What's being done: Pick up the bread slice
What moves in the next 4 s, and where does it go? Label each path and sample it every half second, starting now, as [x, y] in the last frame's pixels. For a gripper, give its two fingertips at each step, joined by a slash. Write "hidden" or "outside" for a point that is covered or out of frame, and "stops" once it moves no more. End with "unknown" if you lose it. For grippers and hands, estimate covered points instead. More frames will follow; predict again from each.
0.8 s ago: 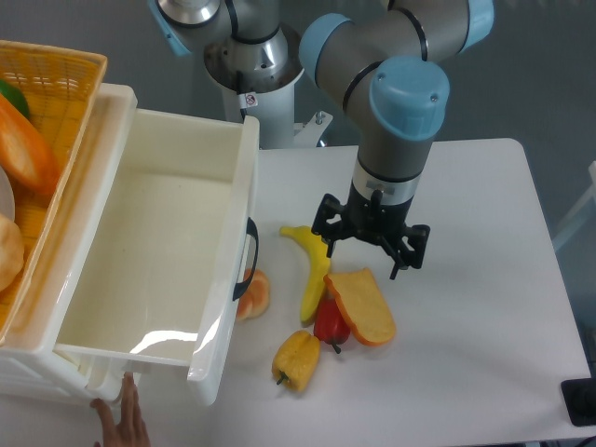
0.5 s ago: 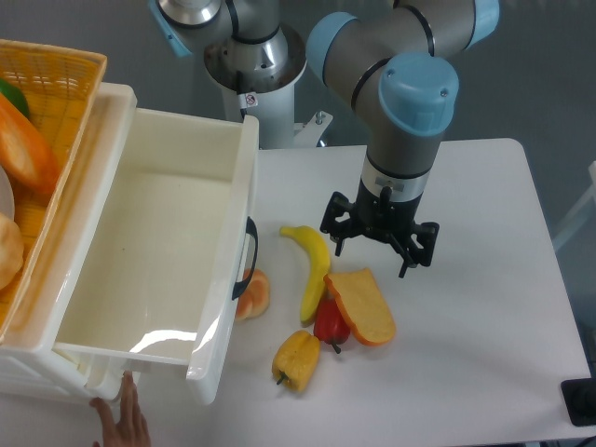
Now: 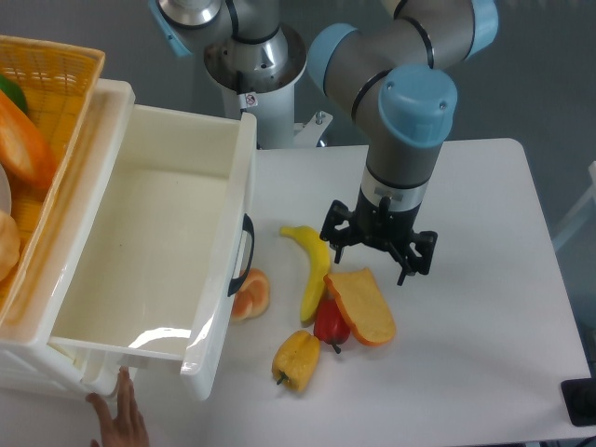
bread slice: [361, 306] [361, 306] [361, 306] [361, 306] [360, 310] [358, 316] [356, 323] [353, 327] [350, 324]
red bell pepper: [331, 323] [331, 323] [331, 323] [331, 323] [328, 323] [323, 322] [319, 322] stops
gripper: [399, 279]/[342, 259] [383, 292]/[330, 273] [388, 283]/[336, 271] [364, 289]/[315, 278] [358, 292]/[310, 281] [354, 293]/[314, 284] [339, 292]/[339, 292] [353, 299]/[353, 299] [343, 280]/[343, 280]

